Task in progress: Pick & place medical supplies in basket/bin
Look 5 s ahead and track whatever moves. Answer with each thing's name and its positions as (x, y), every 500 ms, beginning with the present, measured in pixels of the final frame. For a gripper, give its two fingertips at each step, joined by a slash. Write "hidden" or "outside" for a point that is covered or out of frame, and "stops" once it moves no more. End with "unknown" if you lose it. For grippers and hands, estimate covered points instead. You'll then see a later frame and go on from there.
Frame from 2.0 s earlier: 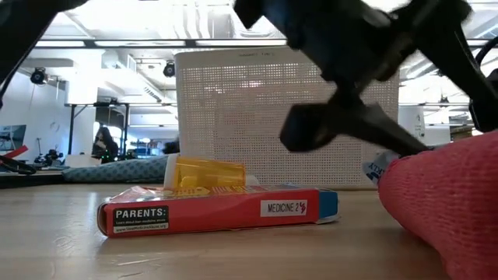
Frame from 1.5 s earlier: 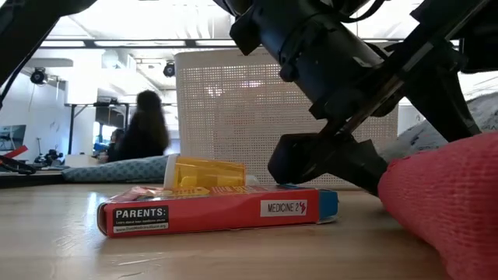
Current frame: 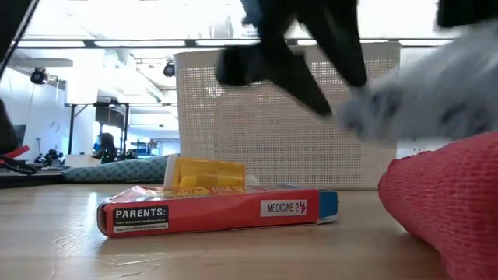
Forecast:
orange pill bottle: (205, 176) (205, 176) (205, 176) (205, 176) (205, 176) (192, 156) (172, 123) (158, 42) hidden hidden hidden
robot's left gripper: (321, 115)/(348, 98) (204, 9)/outside (184, 8)/outside (161, 76)/(170, 72) (183, 149)/(184, 151) (177, 181)/(175, 186) (154, 195)/(151, 202) (146, 39)/(144, 23) outside (227, 52)/(241, 42) (192, 5)/outside
robot's right gripper: outside/(492, 75) outside (319, 53)/(329, 69) (341, 6)/(345, 27) outside/(394, 12) (396, 16)/(402, 37) (396, 15)/(402, 37) (391, 11)/(397, 32) outside/(387, 5) outside outside/(413, 8)

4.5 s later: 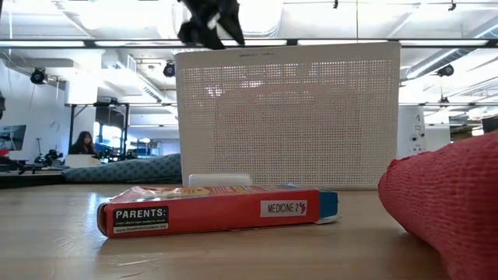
red bandage roll: (449, 199) (449, 199) (449, 199) (449, 199) (454, 197) (447, 172) (364, 81) (294, 17) hidden hidden hidden
robot's left gripper: (227, 52)/(241, 42) (192, 5)/outside (175, 97)/(178, 62) (168, 81)/(169, 30) (62, 28)/outside (41, 38)/outside (71, 44)/outside (140, 64)/(147, 23) (201, 97)/(204, 91) (215, 133)/(214, 132) (227, 184)/(230, 193)
robot's right gripper: outside outside/(413, 8) (462, 2)/(443, 32) outside outside/(401, 96) outside/(407, 235) (399, 100)/(391, 102) (296, 22)/(299, 27) (318, 36)/(327, 48) outside/(364, 9) (350, 6)/(362, 23)

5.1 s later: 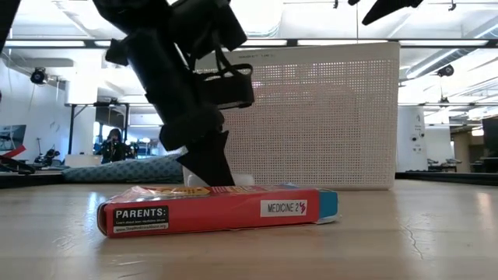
small white plastic container: (220, 184) (142, 107) hidden hidden hidden hidden hidden hidden hidden hidden hidden
red medicine box: (217, 209) (217, 209) (217, 209) (217, 209) (217, 209) (217, 209) (216, 208) (218, 203) (213, 199) (220, 189) (228, 175)
robot's left gripper: (228, 188)/(230, 194) (152, 121)/(151, 120) outside (233, 57)/(243, 52) outside (131, 88)/(130, 17) (135, 202)/(146, 196) (128, 224)/(161, 230) (118, 235)/(148, 246) (140, 222)/(174, 229) (171, 195)/(203, 201)
robot's right gripper: (351, 5)/(363, 23) (354, 2)/(364, 19) outside/(360, 7) outside outside/(378, 15) (404, 41)/(353, 84) (303, 107)/(276, 130) (271, 160)/(269, 177) (249, 184)/(254, 194) (264, 149)/(254, 185) (251, 131)/(251, 176)

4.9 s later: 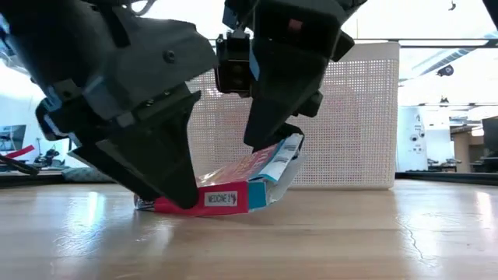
red medicine box: (226, 181) (236, 151) (216, 135) (219, 11) hidden hidden hidden hidden hidden hidden hidden
robot's left gripper: (165, 201)/(196, 209) (177, 191)/(210, 196) (166, 161)/(197, 159) (113, 28)/outside outside outside outside outside outside outside (129, 2)/outside
robot's right gripper: (255, 135)/(251, 178) (245, 128)/(249, 161) (239, 134)/(240, 137) (226, 19)/(226, 20) (282, 68)/(283, 69) (306, 85)/(318, 86) outside/(338, 10) outside outside outside outside

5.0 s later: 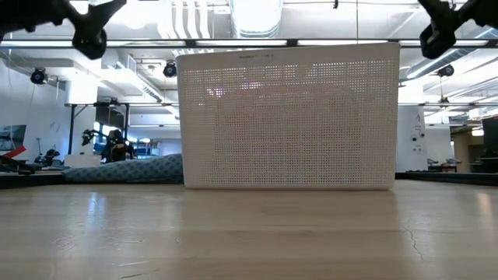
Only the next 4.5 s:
robot's left gripper: (129, 2)/outside (118, 37)/(98, 4) (116, 34)/(96, 1) (118, 47)/(100, 17) (119, 77)/(102, 51) (120, 91)/(104, 69) (120, 108)/(105, 89) (118, 121)/(104, 105) (117, 127)/(103, 113) (117, 127)/(103, 113)
robot's right gripper: outside outside/(389, 12) outside/(385, 25) (415, 3)/(395, 32) (411, 32)/(394, 55) (412, 2)/(394, 29) stops

